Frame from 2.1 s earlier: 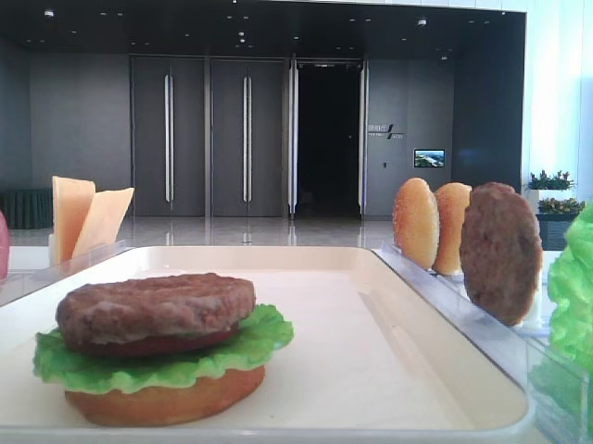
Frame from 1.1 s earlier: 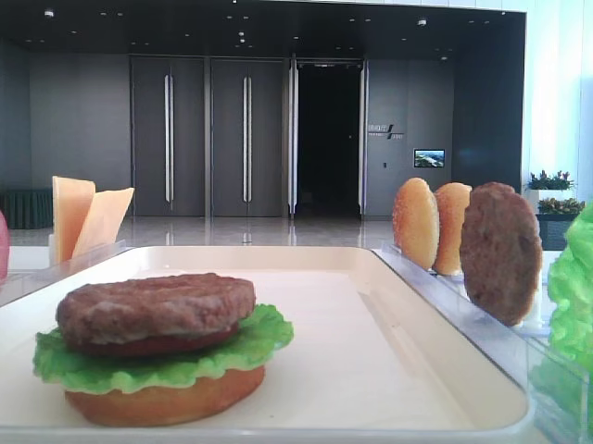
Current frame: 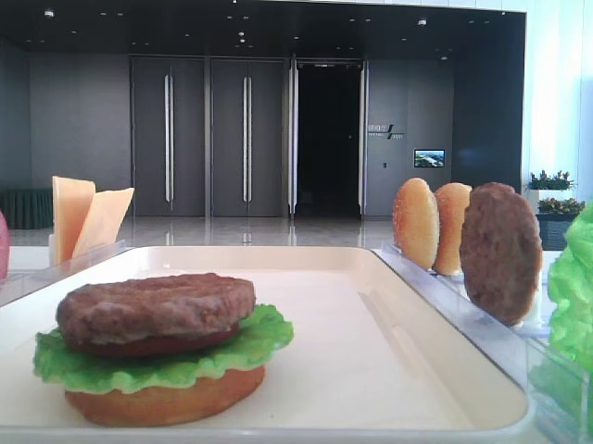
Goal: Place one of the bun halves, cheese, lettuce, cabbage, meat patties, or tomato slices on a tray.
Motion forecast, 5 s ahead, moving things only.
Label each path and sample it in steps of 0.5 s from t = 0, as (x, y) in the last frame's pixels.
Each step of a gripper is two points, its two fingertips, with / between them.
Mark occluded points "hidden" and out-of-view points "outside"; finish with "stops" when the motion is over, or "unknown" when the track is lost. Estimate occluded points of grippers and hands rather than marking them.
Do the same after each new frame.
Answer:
black robot gripper: outside outside outside outside outside outside (56, 135)/(125, 120) (75, 148)/(142, 134) (108, 171)/(173, 157) (107, 171)/(170, 158) (103, 176)/(166, 165)

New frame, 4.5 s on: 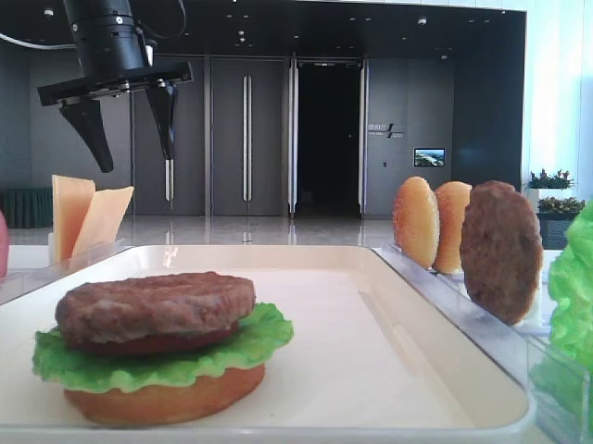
black robot gripper: (107, 171)/(170, 158) (103, 176)/(166, 165) (99, 182)/(161, 171) (95, 188)/(157, 177) (93, 193)/(156, 184) (92, 199)/(156, 190) (90, 205)/(154, 196) (91, 206)/(148, 199) (92, 208)/(142, 202) (90, 212)/(139, 208) (100, 213)/(125, 211)

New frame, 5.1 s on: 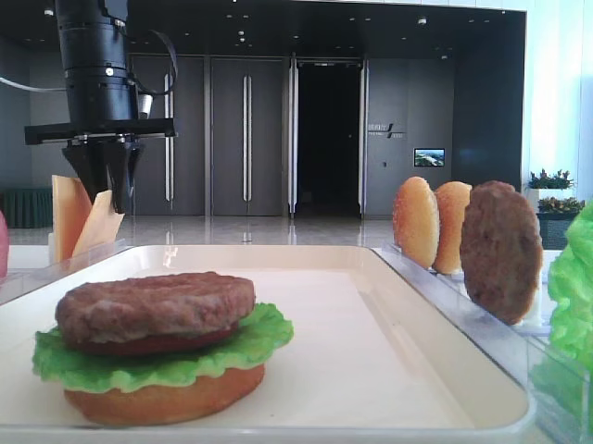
yellow cheese slice: (99, 226) (103, 209) (101, 118) (44, 48) hidden hidden hidden (43, 117) (96, 149) (116, 202) (124, 204)
black robot gripper: (104, 213)/(120, 212) (106, 193)/(116, 193) (100, 99)/(110, 99) (44, 27)/(53, 23) outside outside outside (14, 72)/(18, 59) (63, 120)/(79, 108) (93, 175)/(108, 161) (102, 179)/(117, 166)

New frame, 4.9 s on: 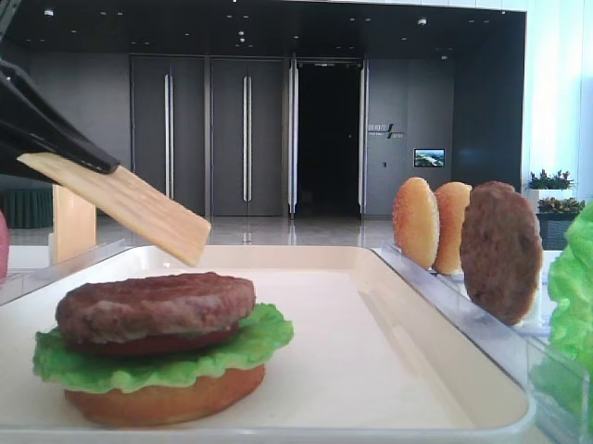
yellow cheese slice: (123, 206) (127, 205) (135, 229) (154, 211) (164, 242) (163, 244) (160, 251) (156, 260) (154, 269) (153, 279) (153, 283)
black robot gripper: (101, 181)/(116, 167) (105, 179)/(120, 166) (113, 199)/(129, 185) (131, 186)/(145, 172) (137, 221)/(152, 205) (130, 234)/(153, 202) (123, 247)/(154, 200) (116, 260)/(153, 198) (104, 266)/(145, 194) (74, 247)/(113, 179) outside

